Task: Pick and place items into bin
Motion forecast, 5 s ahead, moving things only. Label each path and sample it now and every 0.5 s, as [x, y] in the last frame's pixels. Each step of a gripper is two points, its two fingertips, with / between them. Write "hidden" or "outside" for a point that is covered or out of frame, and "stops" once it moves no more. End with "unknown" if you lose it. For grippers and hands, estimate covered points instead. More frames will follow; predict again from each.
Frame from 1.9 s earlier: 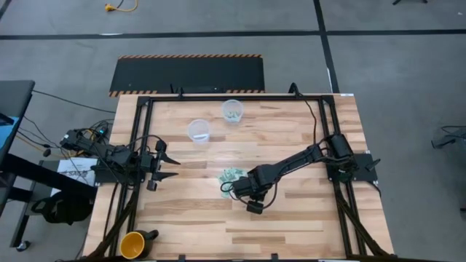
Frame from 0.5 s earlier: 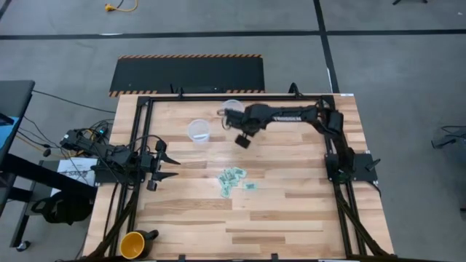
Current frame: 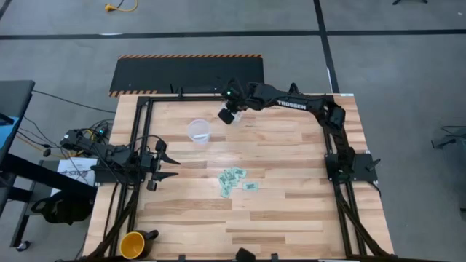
robot's right gripper: [228, 105]/[229, 104] [228, 106]/[230, 104] [226, 114]/[229, 110] [236, 144]/[238, 140] [240, 177]/[241, 172] [245, 187]/[246, 182] [248, 189]/[250, 184] [253, 189]/[254, 185] [252, 188]/[253, 183] [247, 186]/[247, 186] [256, 183]/[256, 183]

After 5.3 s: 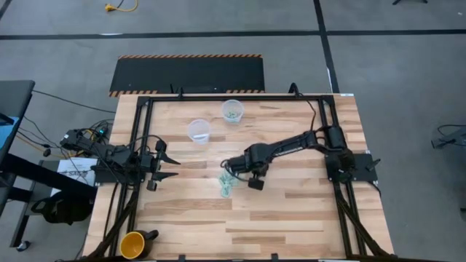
robot's right gripper: [261, 169]/[261, 169] [259, 145]/[259, 145] [238, 115]/[238, 115] [231, 103]/[231, 103] [228, 108]/[230, 105] [222, 125]/[222, 121] [230, 149]/[229, 147] [237, 169]/[237, 168] [252, 162]/[252, 161] [259, 158]/[259, 158] [255, 167]/[255, 166]

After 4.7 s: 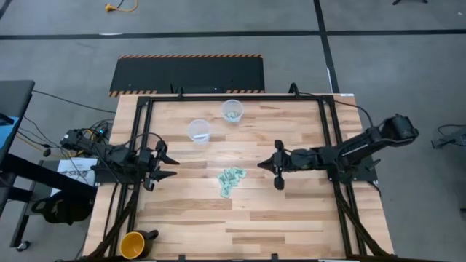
robot's left gripper: [179, 164]/[176, 172] [181, 170]/[178, 179] [191, 171]/[187, 183] [201, 172]/[197, 183] [214, 171]/[211, 183] [227, 173]/[224, 185] [232, 170]/[229, 181] stops

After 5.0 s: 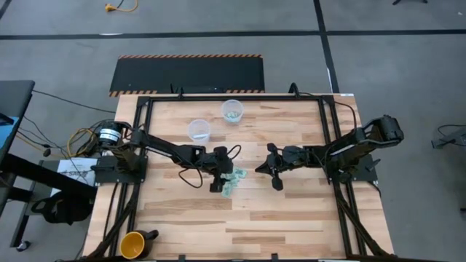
robot's left gripper: [231, 169]/[230, 180] [233, 171]/[232, 182] [233, 172]/[232, 180] [232, 173]/[231, 178] [233, 174]/[233, 178] [233, 173]/[233, 174] [232, 161]/[232, 161] [208, 135]/[208, 135] [199, 131]/[199, 131] [199, 127]/[199, 128] [200, 127]/[201, 131]

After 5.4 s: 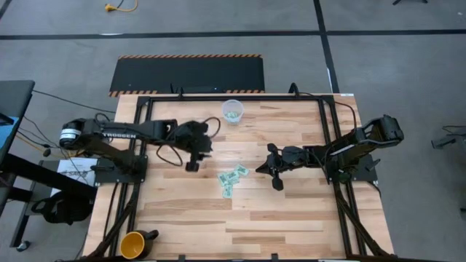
robot's left gripper: [213, 151]/[212, 156] [215, 171]/[213, 176] [222, 159]/[222, 164] [223, 168]/[222, 174] [225, 172]/[224, 183] [225, 178]/[223, 189] [229, 184]/[227, 195] [230, 189]/[228, 199] [230, 190]/[228, 198] [229, 191]/[228, 197] [225, 182]/[224, 187]

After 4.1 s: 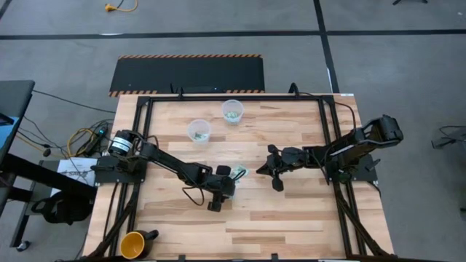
robot's left gripper: [229, 190]/[228, 198] [228, 191]/[226, 196] [226, 183]/[225, 187] [227, 189]/[225, 196] [229, 189]/[226, 198] [230, 189]/[226, 199] [229, 191]/[227, 197] [228, 193]/[228, 194] [224, 181]/[224, 181] [204, 140]/[204, 140] [192, 128]/[192, 128]

